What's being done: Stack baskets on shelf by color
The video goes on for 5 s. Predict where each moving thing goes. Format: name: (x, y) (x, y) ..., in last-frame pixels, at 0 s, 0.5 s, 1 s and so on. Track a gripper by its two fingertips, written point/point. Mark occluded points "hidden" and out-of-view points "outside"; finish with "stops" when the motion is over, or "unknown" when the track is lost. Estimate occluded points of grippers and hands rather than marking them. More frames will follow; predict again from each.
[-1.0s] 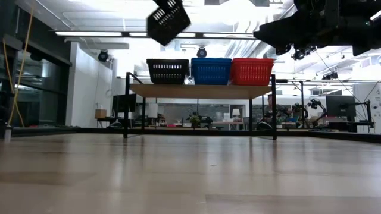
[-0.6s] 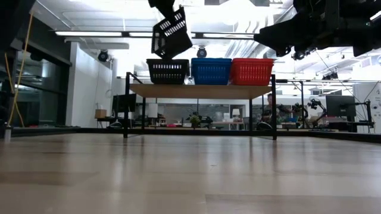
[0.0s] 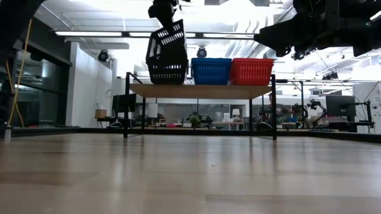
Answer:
black plastic basket: (167, 45) (166, 46) (168, 70) stops
robot's left gripper: (170, 35)/(170, 35) (171, 34)/(171, 35) (175, 32)/(175, 34) (182, 10)/(182, 7) outside outside (111, 6)/(111, 6) (102, 27)/(102, 27) (93, 22)/(93, 22) (94, 32)/(94, 32) (93, 35)/(93, 35)
robot's right gripper: (260, 32)/(254, 37) (260, 32)/(255, 37) (260, 32)/(255, 37) (260, 33)/(255, 38) (261, 32)/(255, 38) (261, 32)/(255, 37) (258, 25)/(253, 33) (260, 22)/(255, 31) (289, 18)/(281, 27) (305, 31)/(304, 32) (307, 29)/(307, 29)

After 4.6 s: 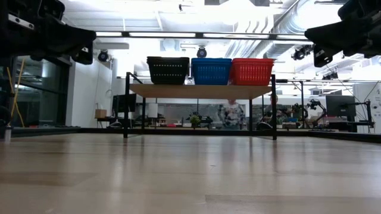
robot's left gripper: (93, 34)/(93, 34) (93, 35)/(93, 35) (93, 35)/(93, 35) (92, 33)/(92, 33) outside outside outside (68, 24)/(68, 24) stops
robot's right gripper: (306, 33)/(306, 33) (307, 29)/(307, 29) (305, 52)/(304, 52) stops

